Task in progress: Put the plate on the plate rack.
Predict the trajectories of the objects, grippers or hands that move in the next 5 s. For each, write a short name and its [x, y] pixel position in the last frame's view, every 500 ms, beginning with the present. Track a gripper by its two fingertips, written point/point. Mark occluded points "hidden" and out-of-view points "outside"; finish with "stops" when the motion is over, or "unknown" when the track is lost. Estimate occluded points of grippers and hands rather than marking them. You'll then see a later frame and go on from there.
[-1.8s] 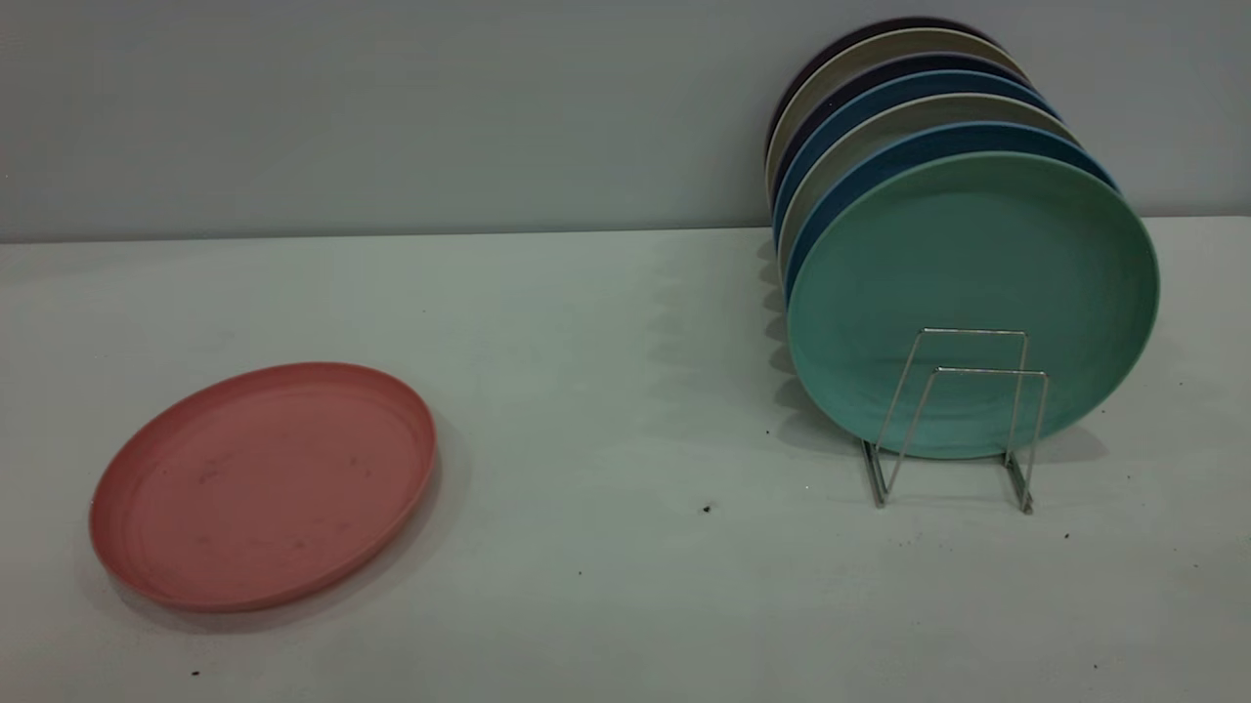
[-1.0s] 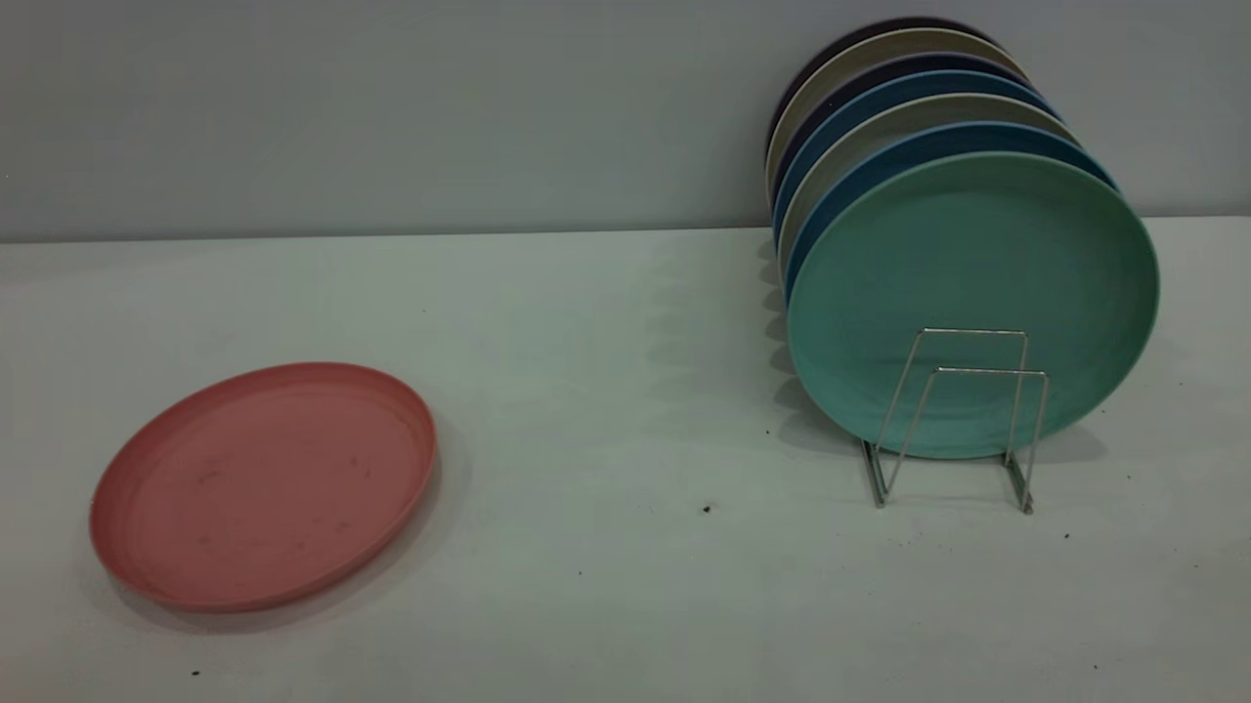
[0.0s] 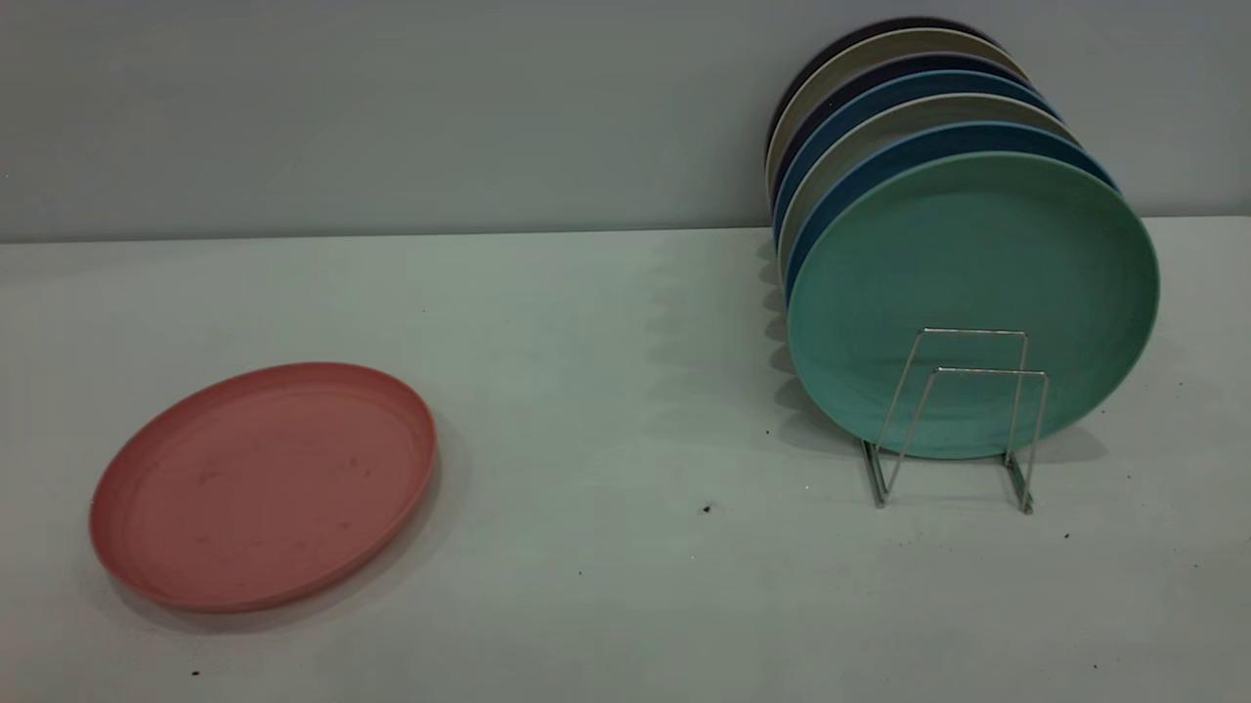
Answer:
robot's left gripper: outside outside outside outside outside outside/[52, 429] [37, 493]/[104, 452] [2, 511]/[73, 466] [40, 575]/[108, 525] [75, 557]/[136, 504] [90, 543]/[147, 487]

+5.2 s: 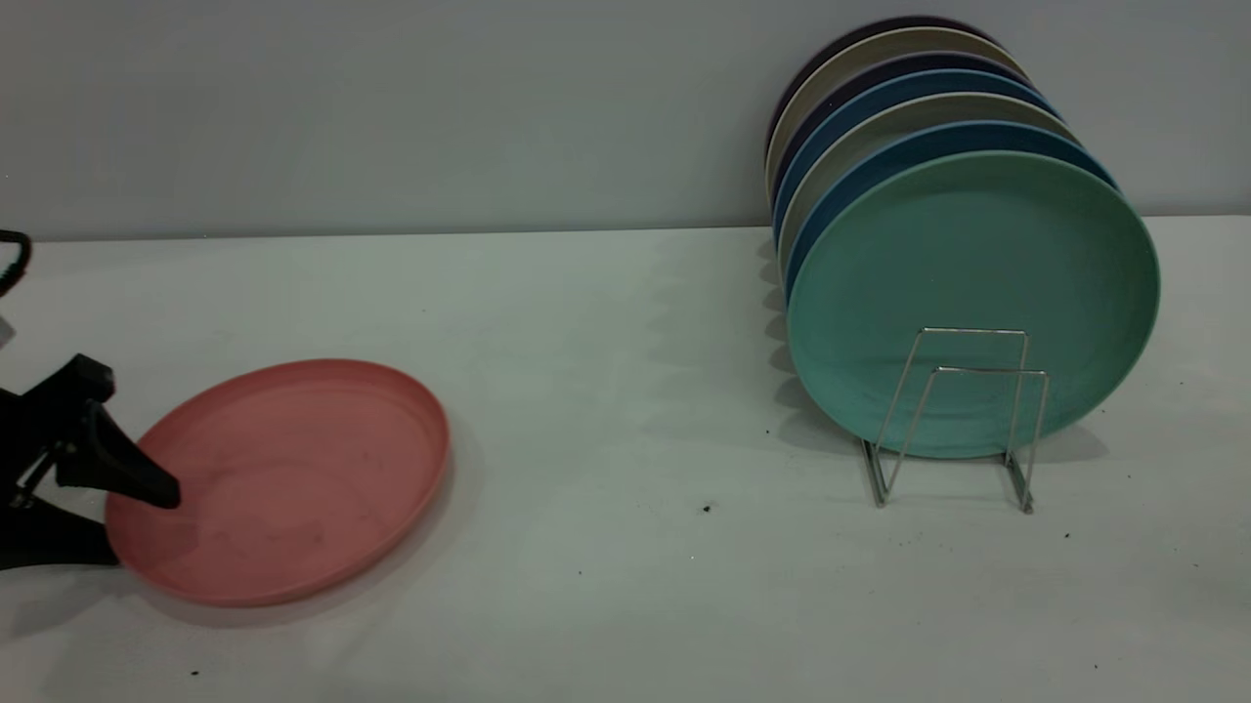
pink plate: [278, 482] [294, 476] [305, 477] [308, 506] [349, 503] [379, 450] [410, 396] [495, 387] [605, 399] [715, 412] [801, 433]
robot's left gripper: [115, 541]/[172, 488] [132, 532]/[170, 497] [142, 529]/[153, 519] [139, 533]/[141, 531] [183, 498]/[185, 497] [203, 390]/[205, 390] [223, 346]/[225, 346] [348, 334]/[350, 333] [442, 355]/[443, 355] [504, 367]/[506, 367] [592, 366]/[595, 365]
robot's right gripper: outside outside outside outside outside outside [1210, 255]/outside [1018, 268]/[1057, 300] [857, 374]/[897, 395] [834, 382]/[868, 409] [844, 390]/[864, 406]

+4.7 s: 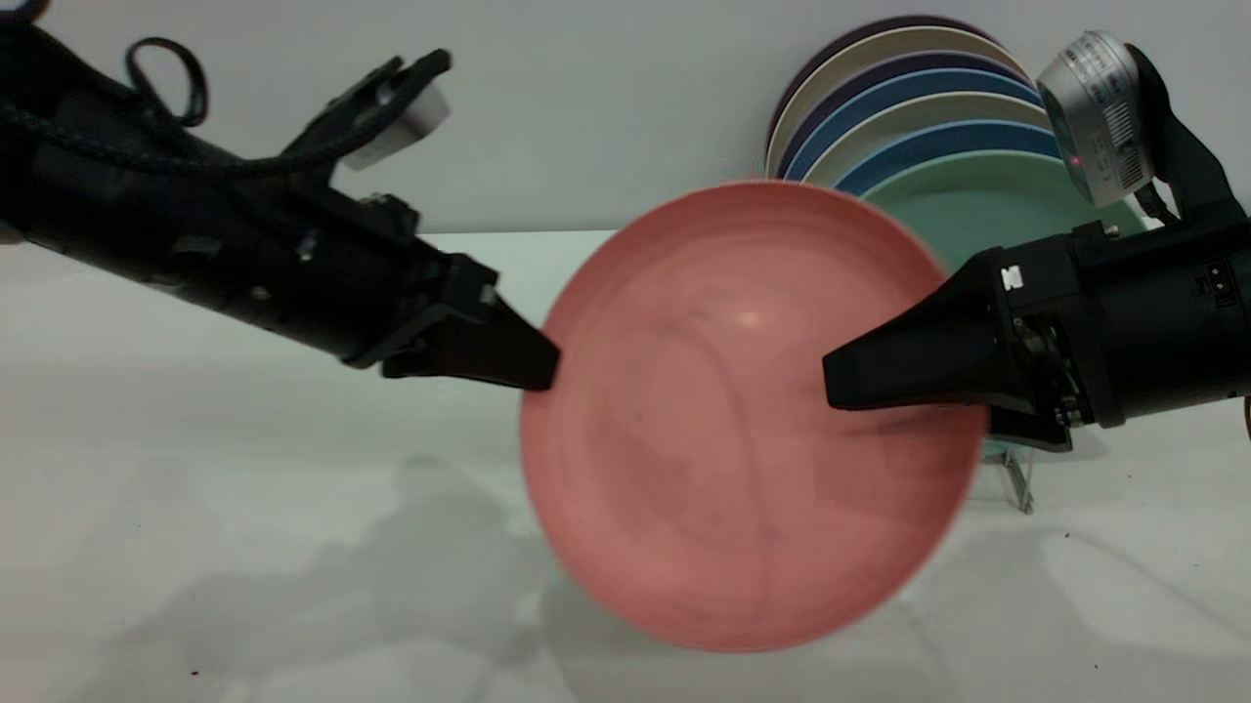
pink plate: [754, 416] [828, 442] [901, 469] [1019, 418] [1120, 331] [1115, 178] [1046, 175] [1025, 180] [1027, 221] [1029, 263] [1021, 272]
robot's left gripper: [547, 367]/[549, 367] [592, 360]/[598, 359] [467, 299]/[508, 276] [359, 374]/[401, 361] [350, 375]/[395, 363] [341, 373]/[388, 363] stops
robot's right gripper: [834, 382]/[869, 409] [865, 412]/[877, 419] [952, 448]/[964, 450] [1089, 391]/[1098, 385] [1182, 290]/[1188, 272] [1184, 123]/[1189, 104] [1105, 119]/[1107, 99] [1077, 130]/[1079, 111] [1080, 138]/[1082, 119] [1062, 214]/[1064, 196] [1052, 230]/[1056, 206]

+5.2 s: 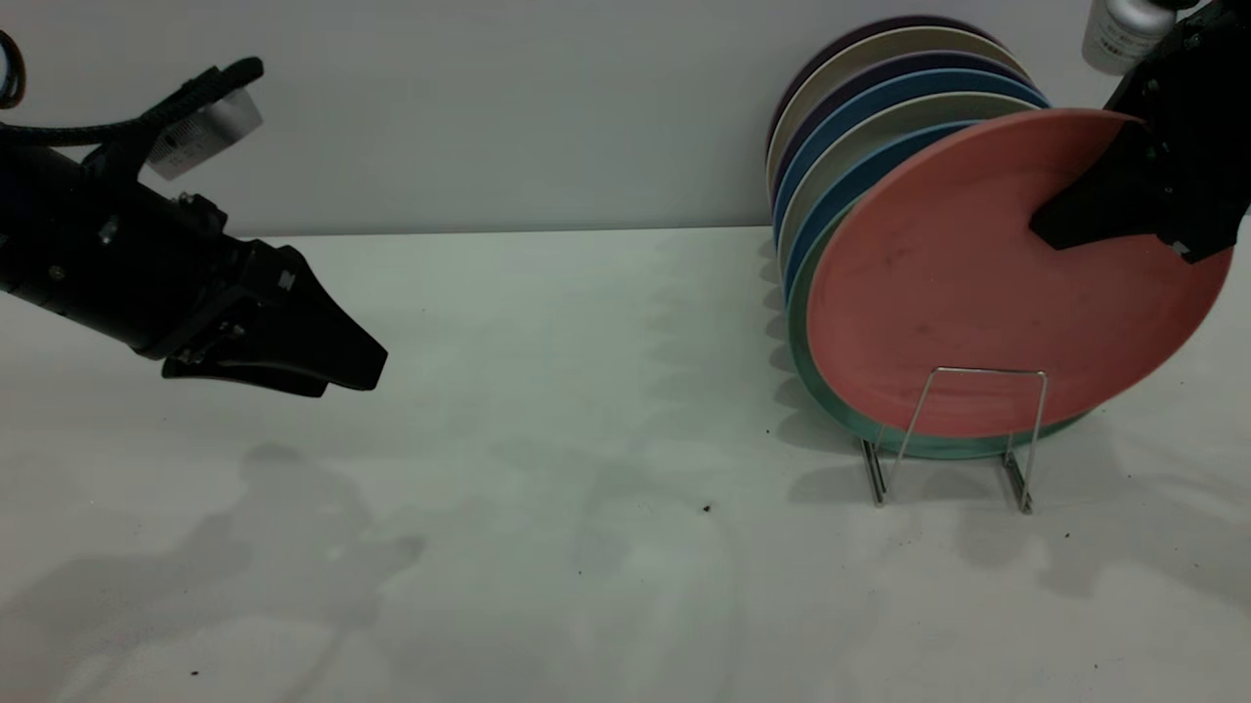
pink plate: [1020, 273] [1006, 276] [1000, 300] [994, 324] [989, 342] stops
robot's left gripper: [332, 373]/[380, 365] [327, 372]/[376, 365] [325, 372]/[374, 364] [317, 371]/[369, 362] [311, 373]/[365, 361] [120, 445]/[192, 431] outside outside outside outside outside
robot's right gripper: [1044, 231]/[1050, 195] [1028, 224]/[1037, 185] [1022, 224]/[1033, 186] [1012, 213]/[1039, 176] [1040, 163]/[1083, 152] [1208, 224]/outside outside outside outside outside outside

